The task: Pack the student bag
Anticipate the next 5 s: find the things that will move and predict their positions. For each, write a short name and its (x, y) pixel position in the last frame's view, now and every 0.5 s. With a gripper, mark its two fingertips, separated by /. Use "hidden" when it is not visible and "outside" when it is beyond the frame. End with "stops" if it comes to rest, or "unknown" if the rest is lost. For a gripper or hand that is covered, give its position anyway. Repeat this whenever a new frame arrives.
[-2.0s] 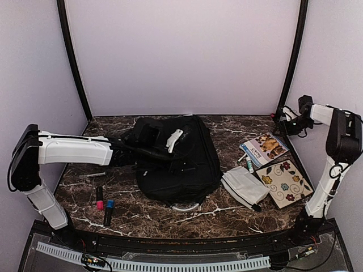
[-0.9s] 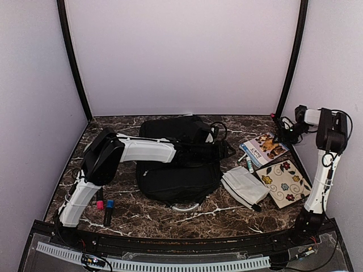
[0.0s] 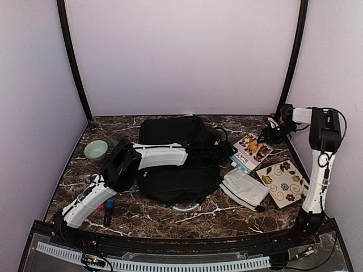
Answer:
dog picture book: (251, 152) (251, 152) (250, 149) (251, 143) (250, 124) (218, 129) (196, 144) (198, 172) stops
robot's left gripper: (226, 159)/(236, 152) (229, 158)/(237, 150) (232, 152)/(235, 149) (235, 147)/(235, 146) (234, 115)/(234, 115) (190, 106)/(190, 105) (174, 135)/(175, 135) (184, 163)/(184, 163) (183, 154)/(183, 155) stops
robot's right gripper: (258, 142)/(267, 143) (258, 141)/(266, 143) (258, 141)/(266, 143) (265, 128)/(275, 131) (271, 94)/(282, 96) (268, 92)/(271, 90) (235, 110)/(234, 101) (215, 156)/(208, 145) (211, 171)/(206, 164) (210, 169)/(207, 164) (206, 165)/(206, 165)

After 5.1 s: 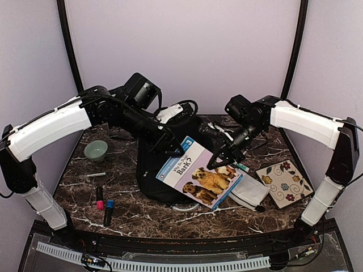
black backpack: (178, 162) (178, 162) (178, 162) (178, 162) (179, 162) (180, 160) (180, 158) (179, 156) (178, 154) (177, 153) (175, 153)
dog picture book: (200, 173) (241, 152) (246, 145) (248, 143) (249, 140) (246, 130) (234, 125) (216, 149) (209, 177) (198, 182) (189, 180)
robot's left gripper: (177, 146)/(183, 154) (167, 159)/(174, 173) (180, 184)/(184, 198) (183, 182)/(187, 196) (187, 186)/(187, 190) (191, 169)/(191, 169) (184, 139)/(184, 140) (181, 131)/(181, 132) (178, 126)/(178, 127) (181, 126)/(181, 126) (179, 129)/(180, 130)
robot's right gripper: (209, 167)/(209, 166) (250, 149)/(250, 149) (258, 139)/(258, 139) (257, 140)/(257, 140) (257, 140)/(258, 140) (260, 118)/(261, 118) (248, 126)/(248, 125) (230, 145)/(229, 144) (218, 168)/(218, 168) (204, 174)/(204, 174) (192, 173)/(193, 174)

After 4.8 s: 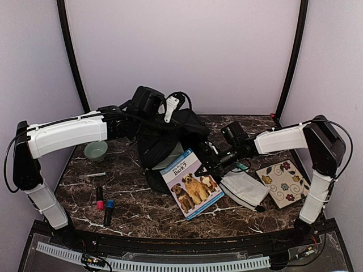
black backpack: (176, 153) (174, 153) (177, 156) (179, 158) (180, 158) (182, 159) (184, 158) (184, 158) (183, 158) (184, 157) (179, 160)
dog picture book: (192, 184) (183, 173) (177, 174) (177, 176) (179, 179) (181, 181) (186, 182) (186, 182) (185, 182) (188, 181) (175, 183)
robot's left gripper: (180, 129)/(181, 129) (178, 130)/(179, 130) (184, 134)/(185, 135) (184, 138)/(185, 138) (182, 138)/(182, 139) (182, 137)/(182, 138) (182, 136)/(183, 136) (181, 134)/(181, 134) (180, 131)/(181, 132) (181, 130)/(181, 130) (177, 132)/(178, 132)
robot's right gripper: (196, 175)/(196, 175) (187, 163)/(187, 163) (182, 161)/(182, 161) (181, 164)/(183, 166) (181, 164)/(191, 164) (188, 174)/(196, 172) (192, 173)/(201, 171) (191, 177)/(202, 173) (195, 183)/(205, 173) (200, 182)/(207, 170) (200, 194)/(201, 178)

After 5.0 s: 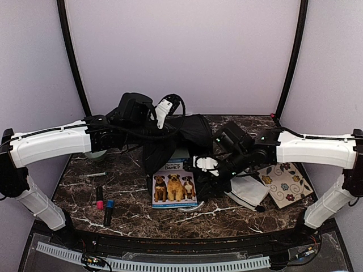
dog picture book: (174, 183) (174, 183) (174, 180) (173, 173) (173, 165) (172, 160) (171, 156) stops
robot's left gripper: (177, 132)/(178, 132) (177, 132)/(178, 132) (177, 133)/(178, 133) (177, 134)/(178, 134) (178, 135)/(179, 135) (178, 134)/(178, 134) (177, 134)/(177, 134) (177, 135)/(177, 136) (177, 137)/(178, 138) (178, 140)/(178, 140) (178, 142)/(178, 142)
robot's right gripper: (199, 197)/(199, 181) (186, 212)/(182, 193) (183, 211)/(179, 193) (182, 199)/(180, 183) (183, 178)/(182, 166) (181, 172)/(183, 158) (181, 179)/(183, 162) (195, 194)/(193, 166) (236, 180)/(241, 159) (252, 181)/(258, 171) (251, 187)/(256, 180)

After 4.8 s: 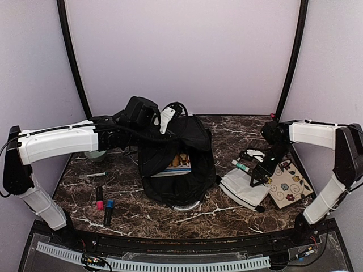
white zippered pouch: (244, 189) (237, 193) (230, 196) (229, 197) (229, 197) (229, 197) (231, 190) (220, 194) (198, 181) (178, 171) (172, 166)
robot's left gripper: (178, 141)/(178, 141) (177, 143)/(177, 143) (173, 145)/(173, 145) (170, 145)/(171, 146) (169, 145)/(169, 145) (169, 145)/(169, 145) (169, 145)/(169, 145) (173, 141)/(173, 141) (175, 140)/(175, 140) (177, 139)/(177, 139) (177, 137)/(177, 137)
robot's right gripper: (252, 185)/(257, 176) (245, 190)/(248, 184) (235, 184)/(238, 176) (236, 170)/(241, 163) (225, 211)/(225, 190) (227, 214)/(225, 191) (232, 189)/(232, 187) (224, 188)/(224, 187) (199, 173)/(198, 172) (184, 159)/(184, 158) (175, 145)/(175, 145)

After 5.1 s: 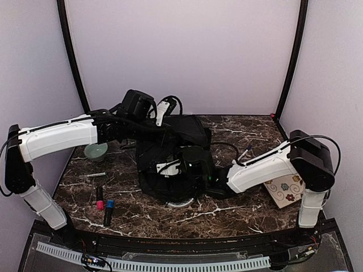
white zippered pouch: (171, 164) (171, 169) (172, 176) (171, 178) (171, 178) (171, 171) (170, 162) (172, 165) (174, 171) (175, 178) (175, 179)
robot's right gripper: (175, 148)/(175, 147) (174, 175)/(173, 169) (183, 212)/(177, 193) (175, 183)/(177, 165) (176, 174)/(176, 174) (183, 163)/(183, 162) (178, 154)/(178, 154) (177, 158)/(177, 158) (186, 161)/(186, 161) (183, 185)/(182, 166) (178, 194)/(178, 171)

